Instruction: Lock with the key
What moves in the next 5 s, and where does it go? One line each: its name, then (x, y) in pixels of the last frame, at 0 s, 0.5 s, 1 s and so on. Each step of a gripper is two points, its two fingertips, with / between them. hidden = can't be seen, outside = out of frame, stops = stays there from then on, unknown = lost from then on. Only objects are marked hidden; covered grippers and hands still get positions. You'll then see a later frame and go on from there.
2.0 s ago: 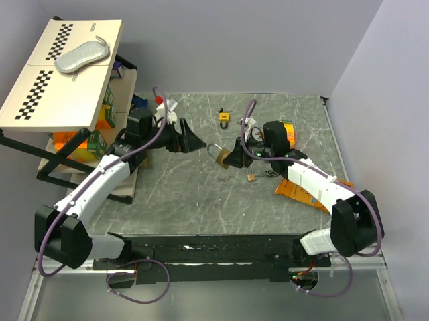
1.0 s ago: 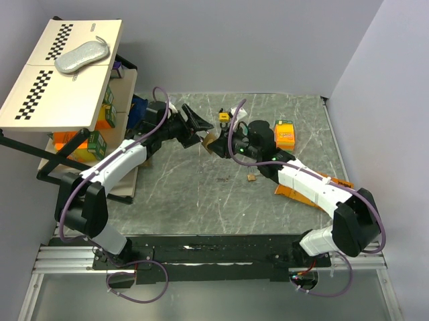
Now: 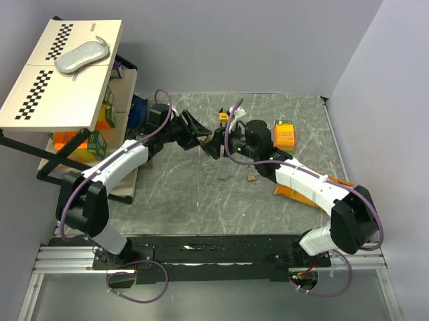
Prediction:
large brass padlock: (206, 139) (202, 170) (208, 176) stops
robot's left gripper: (203, 141)/(210, 132) (196, 168)/(208, 164) (202, 174)/(215, 172) (204, 174)/(217, 173) (202, 173)/(219, 171) (200, 158)/(221, 157) (201, 95)/(223, 97) (212, 112)/(229, 114) (220, 118)/(226, 118) (222, 123)/(227, 123) (221, 125)/(227, 124)
robot's right gripper: (202, 146)/(214, 139) (228, 159)/(244, 148) (237, 163)/(253, 153) (240, 164)/(256, 155) (241, 164)/(257, 155) (239, 150)/(255, 143) (240, 124)/(257, 124) (255, 134)/(274, 133) (259, 137)/(279, 136) (261, 138)/(281, 137) (265, 138)/(285, 138)

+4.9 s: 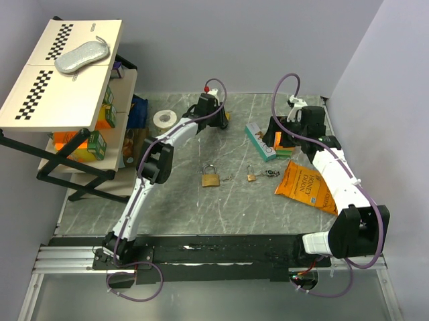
yellow padlock: (224, 119) (214, 132) (205, 140) (204, 141) (205, 141) (206, 140) (213, 140) (222, 162) (225, 171) (226, 175) (230, 169)
silver keys of yellow padlock: (225, 112) hidden hidden hidden hidden hidden (225, 140) (232, 165) hidden hidden hidden
robot's left gripper: (222, 123)/(228, 123) (211, 136)/(218, 137) (198, 138)/(214, 144) (196, 128)/(208, 139) (199, 137)/(208, 145) (202, 138)/(207, 144) (212, 136)/(215, 142) (221, 165)/(222, 168) (223, 174)/(224, 176) (226, 178)/(226, 180) (200, 146)/(203, 154)
robot's right gripper: (264, 139)/(284, 138) (265, 138)/(285, 138) (262, 138)/(281, 138) (259, 137)/(276, 136) (257, 137)/(274, 133) (256, 140)/(271, 132) (253, 152)/(264, 131) (236, 174)/(236, 149) (229, 183)/(225, 166) (227, 180)/(225, 170) (232, 176)/(232, 166)

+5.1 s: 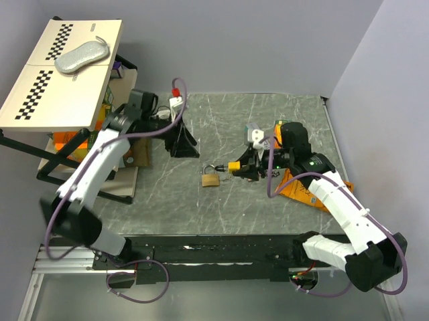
yellow padlock: (231, 167) (231, 162) (230, 161) (229, 161) (228, 161) (227, 162) (227, 161) (225, 155) (223, 135) (213, 126) (211, 125)
silver keys of yellow padlock: hidden (240, 175) (240, 174) (239, 173) (237, 174) (235, 174) (234, 173) (231, 170) (230, 152) hidden hidden
robot's left gripper: (197, 144)/(200, 155) (214, 158)/(214, 167) (218, 164)/(218, 165) (219, 166)/(219, 166) (218, 166)/(218, 167) (216, 165)/(216, 165) (221, 164)/(221, 164) (218, 156)/(219, 158) (205, 130)/(215, 127) (209, 126)/(217, 120) (214, 125)/(217, 121)
robot's right gripper: (233, 173)/(233, 164) (231, 169)/(232, 161) (231, 169)/(231, 161) (228, 167)/(229, 159) (224, 169)/(225, 162) (225, 170)/(226, 163) (223, 167)/(224, 161) (223, 164)/(224, 157) (219, 139)/(223, 132) (208, 130)/(214, 125) (205, 125)/(212, 120)

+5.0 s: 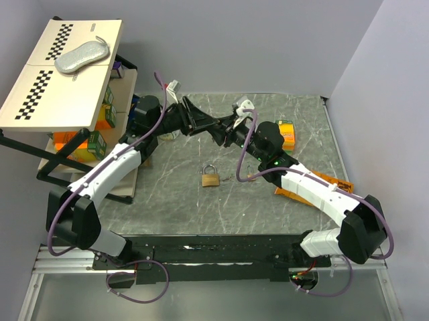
yellow padlock: (212, 125) (204, 128) (205, 128) (205, 129) (205, 130) (192, 148) (179, 167) (174, 170) (174, 165) (172, 166) (175, 161)
silver keys of yellow padlock: hidden (208, 137) (208, 138) (208, 138) (209, 139) (216, 146) (223, 154) (208, 164) (189, 175) (186, 179) (184, 181)
robot's left gripper: (214, 125)/(218, 121) (206, 126)/(210, 122) (207, 128)/(211, 124) (208, 129)/(212, 125) (207, 128)/(211, 124) (194, 118)/(199, 113) (175, 167)/(185, 168) (173, 171)/(182, 172) (172, 161)/(181, 164) (169, 163)/(178, 165) (172, 165)/(180, 166)
robot's right gripper: (205, 125)/(212, 120) (214, 133)/(224, 122) (213, 142)/(218, 133) (212, 135)/(214, 131) (212, 133)/(212, 133) (222, 142)/(222, 142) (226, 151)/(226, 151) (218, 158)/(218, 158) (190, 171)/(190, 171) (184, 178)/(184, 178) (180, 174)/(188, 169)

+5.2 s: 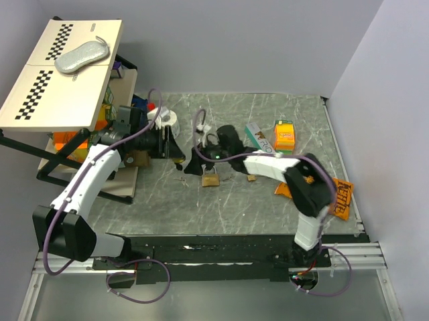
yellow padlock: (177, 159) (192, 148) (199, 159) (201, 161) (202, 161) (200, 162) (181, 162) (161, 170) (160, 175) (159, 179) (162, 181)
robot's left gripper: (178, 157)/(185, 157) (194, 145)/(195, 143) (204, 162)/(203, 161) (205, 164)/(203, 163) (205, 161)/(205, 161) (203, 159)/(205, 161) (179, 160)/(188, 161) (158, 171)/(168, 172) (156, 180)/(166, 181) (156, 181)/(166, 182) (160, 186)/(170, 186)
robot's right gripper: (184, 171)/(192, 163) (207, 171)/(211, 149) (202, 174)/(204, 149) (201, 170)/(202, 154) (199, 169)/(201, 154) (200, 167)/(203, 152) (217, 171)/(226, 148) (226, 171)/(237, 150) stops

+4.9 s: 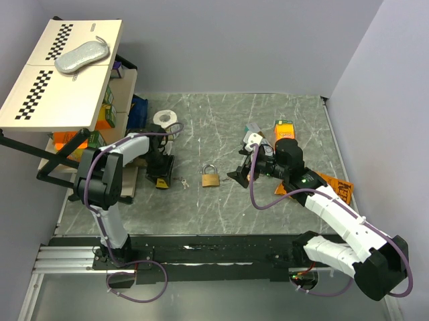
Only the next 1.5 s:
robot's left gripper: (159, 185)/(169, 186) (158, 186)/(173, 186) (157, 181)/(177, 181) (166, 119)/(187, 124)
robot's right gripper: (228, 173)/(239, 152) (228, 173)/(239, 152) (228, 172)/(239, 152) (244, 147)/(261, 135)

